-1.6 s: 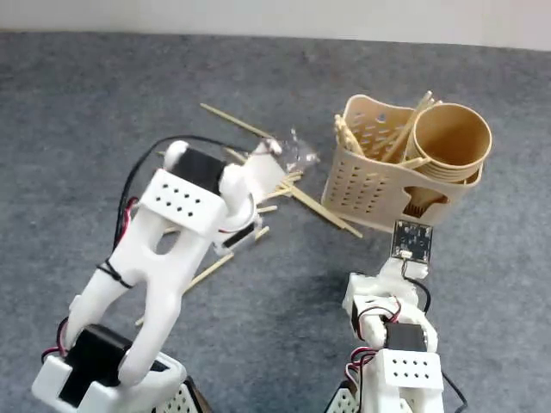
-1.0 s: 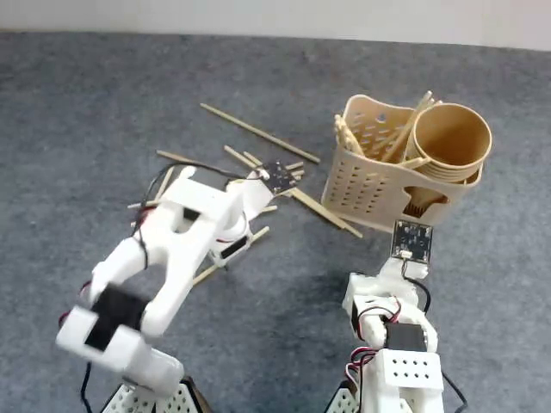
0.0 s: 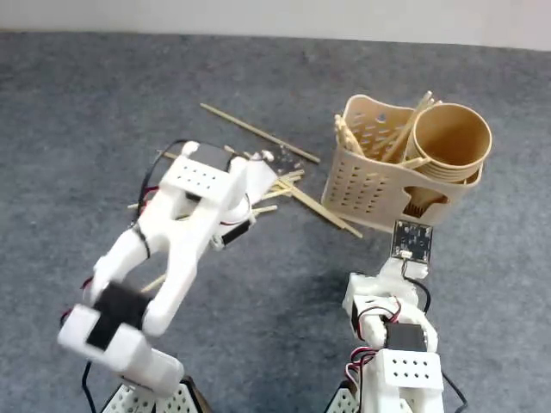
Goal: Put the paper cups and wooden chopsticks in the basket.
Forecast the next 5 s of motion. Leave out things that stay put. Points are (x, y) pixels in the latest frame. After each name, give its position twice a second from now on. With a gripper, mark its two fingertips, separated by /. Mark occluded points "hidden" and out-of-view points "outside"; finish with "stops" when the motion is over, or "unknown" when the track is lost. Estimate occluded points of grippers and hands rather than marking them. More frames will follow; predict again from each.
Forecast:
wooden chopstick: (198, 256) (206, 213) (232, 161) (331, 73) (384, 59) (391, 69) (378, 112) (364, 155) (362, 163) stops
left gripper: (215, 241)/(220, 246) (219, 189)/(224, 193) (241, 132)/(248, 134) (336, 50)/(348, 52) (386, 21)/(400, 24) (396, 35)/(409, 39) (327, 45)/(348, 49) (258, 55)/(286, 60) (152, 104)/(182, 110) (128, 157)/(155, 163) (133, 180)/(160, 189)

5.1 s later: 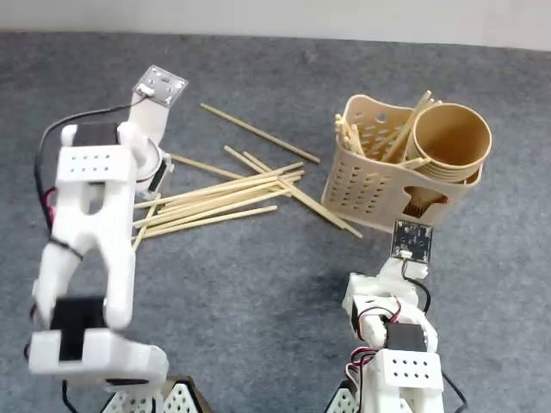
wooden chopstick: (146, 223) (146, 223) (146, 223) (146, 223) (137, 221) (97, 214) (65, 211) hidden (123, 136) (217, 100) (306, 63)
left gripper: (134, 183)/(161, 193) (136, 176)/(159, 184) (137, 173)/(158, 181) (151, 175)/(169, 183) (147, 186)/(153, 189) (111, 175)/(117, 177) (81, 157)/(87, 160) (53, 131)/(60, 133) (124, 89)/(133, 91) (223, 33)/(235, 35) (316, 4)/(329, 6)

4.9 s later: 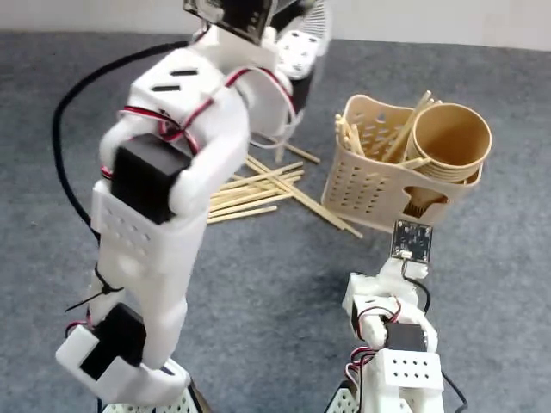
wooden chopstick: (299, 60) (334, 72) (369, 84) (404, 96) (413, 98) (422, 99) (428, 100) stops
wooden chopstick: (218, 213) (218, 213) (218, 213) (218, 213) (218, 213) (218, 213) (216, 215) (211, 219) (205, 224) (205, 225) (214, 191)
wooden chopstick: (285, 188) (285, 188) (285, 188) (285, 188) (285, 188) (285, 188) (285, 186) (287, 181) (288, 176) stops
wooden chopstick: (202, 224) (202, 224) (202, 224) (202, 224) (202, 224) (202, 224) (204, 222) (210, 218) (216, 214) stops
left gripper: (312, 0)/(324, 2) (332, 20)/(348, 25) (352, 40)/(372, 48) (372, 60)/(396, 71) (292, 103)/(315, 116) (213, 146)/(234, 161) (171, 184)/(189, 199) (181, 200)/(195, 211) (192, 215)/(200, 223) (199, 220)/(204, 226) (211, 186)/(217, 190)

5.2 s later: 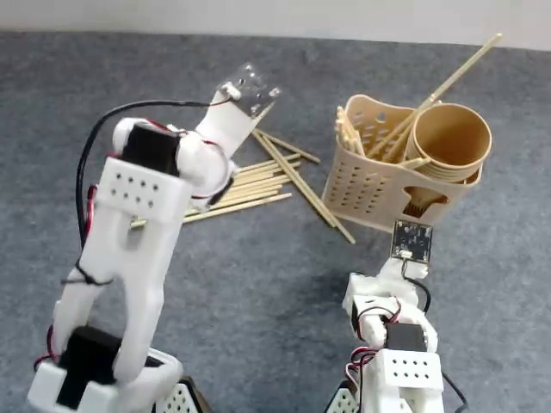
wooden chopstick: (428, 100) (428, 100) (428, 100) (426, 101) (421, 108) (418, 112) stops
wooden chopstick: (220, 169) (315, 100) (381, 73) hidden (365, 159) stops
left gripper: (219, 163)/(225, 168) (316, 84)/(326, 88) (385, 45)/(397, 48) (396, 63)/(415, 67) (326, 81)/(357, 87) (214, 120)/(245, 120) (96, 180)/(123, 173) (89, 224)/(108, 222) (85, 241)/(95, 238) stops
right gripper: (372, 279)/(379, 280) (372, 279)/(379, 280) (372, 279)/(379, 280) (372, 279)/(379, 280) (372, 279)/(379, 280) (372, 279)/(379, 280) (372, 279)/(379, 280) (372, 279)/(379, 280) (373, 271)/(380, 271) (343, 251)/(352, 248) (305, 229)/(318, 223)

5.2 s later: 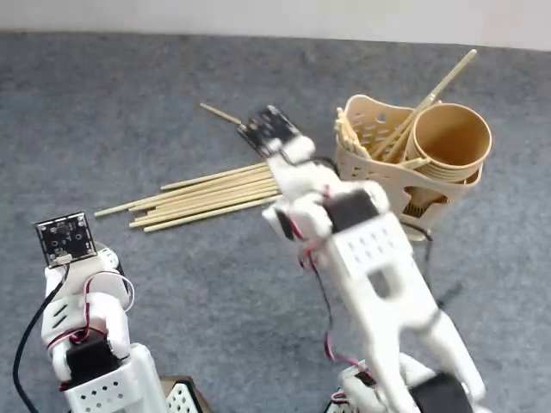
wooden chopstick: (362, 163) (362, 163) (362, 163) (362, 163) (367, 160) (371, 157) (374, 155) (372, 157) (372, 157) hidden hidden
wooden chopstick: (365, 159) (365, 159) (365, 159) (366, 159) (370, 156) (373, 153) (375, 152) (374, 154) (374, 154) hidden hidden
wooden chopstick: hidden hidden (291, 175) (291, 175) (290, 175) (290, 176) (286, 181) (274, 186) (262, 171) (280, 143) (318, 108)
wooden chopstick: hidden hidden (307, 189) (307, 189) (306, 189) (305, 189) (302, 195) (289, 200) (277, 188) (292, 159) (324, 120)
wooden chopstick: (218, 213) (218, 213) (218, 213) (218, 213) (217, 213) (217, 213) (213, 216) (207, 221) stops
beige plastic basket: (399, 170) (399, 170) (399, 170) (399, 170) (403, 169) (407, 167) stops
right gripper: (290, 220)/(305, 213) (279, 198)/(300, 188) (271, 182)/(299, 169) (279, 187)/(307, 174) (284, 190)/(310, 178) (288, 194)/(313, 182) (290, 199)/(308, 190) (278, 197)/(287, 192) (265, 181)/(274, 176) (282, 158)/(292, 153) (319, 130)/(331, 127)

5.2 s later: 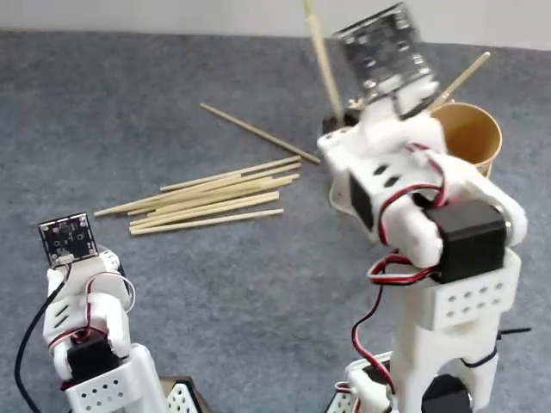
wooden chopstick: (427, 112) hidden (427, 112) hidden hidden (403, 132) stops
wooden chopstick: (333, 95) (394, 61) (395, 73) (395, 79) hidden (401, 128) stops
wooden chopstick: (337, 105) (394, 68) (394, 81) (393, 88) hidden (402, 132) stops
wooden chopstick: (207, 222) (207, 222) (207, 222) (207, 222) (207, 222) (207, 222) (207, 222) (207, 222) (207, 222) (214, 236) (221, 250)
wooden chopstick: (205, 213) (205, 213) (205, 213) (205, 213) (205, 213) (205, 213) (205, 213) (205, 213) (205, 213) (206, 230) (214, 244)
right gripper: (334, 120)/(347, 116) (386, 43)/(400, 42) (388, 62)/(404, 64) (389, 79)/(412, 82) (367, 91)/(395, 91) (302, 135)/(328, 128) (243, 191)/(265, 176) (211, 228)/(229, 208) (204, 239)/(221, 217) (211, 244)/(220, 229) (214, 251)/(219, 242)

